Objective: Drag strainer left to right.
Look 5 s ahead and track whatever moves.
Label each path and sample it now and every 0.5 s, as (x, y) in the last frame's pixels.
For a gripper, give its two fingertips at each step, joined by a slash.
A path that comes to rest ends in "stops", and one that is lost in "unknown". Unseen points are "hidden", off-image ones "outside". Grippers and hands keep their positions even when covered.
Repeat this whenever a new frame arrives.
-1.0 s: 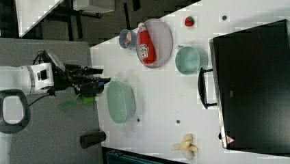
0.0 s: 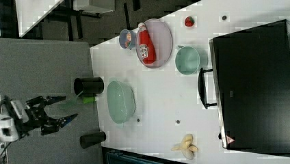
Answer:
green oval strainer: (121, 102) (121, 102) (121, 102) (121, 102) (121, 102) (124, 101) (128, 100) (132, 98) (141, 97) (151, 95) (161, 94)
black robot gripper: (66, 97)/(78, 114) (83, 100)/(90, 116) (99, 101)/(101, 118) (110, 100)/(112, 116) (120, 98)/(123, 115) (126, 95)/(129, 113) (130, 91)/(133, 111) (134, 88)/(137, 108) (145, 85)/(147, 106) (157, 83)/(158, 105) (169, 80)/(170, 103)

